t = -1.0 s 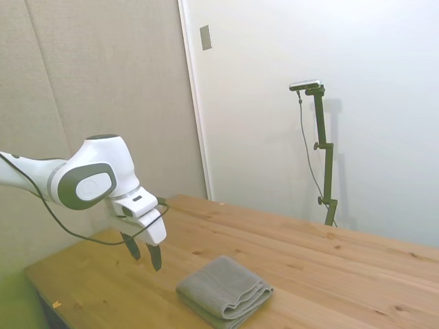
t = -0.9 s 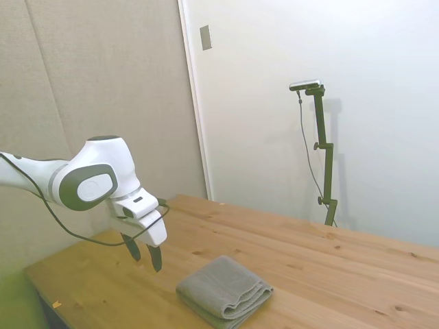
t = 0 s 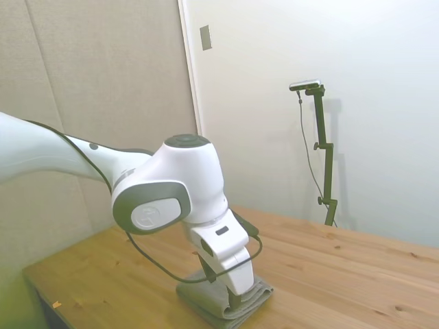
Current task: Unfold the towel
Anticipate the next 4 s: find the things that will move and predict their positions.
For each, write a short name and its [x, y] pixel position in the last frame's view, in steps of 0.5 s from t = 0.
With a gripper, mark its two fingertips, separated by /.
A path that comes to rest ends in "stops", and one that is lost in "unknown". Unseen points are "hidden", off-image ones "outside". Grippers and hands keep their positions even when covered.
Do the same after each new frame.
gray towel: [224, 291] [224, 291] [224, 291] [224, 291] [224, 292] [224, 291] [217, 283] [208, 277] [208, 279]
gripper: [236, 308]/[215, 283] [229, 322]/[208, 297] [232, 325]/[210, 299] [229, 323]/[213, 304] [224, 319]/[216, 310] [223, 296]/[222, 295] [195, 250]/[195, 250] [161, 232]/[161, 232] [156, 250]/[156, 250]

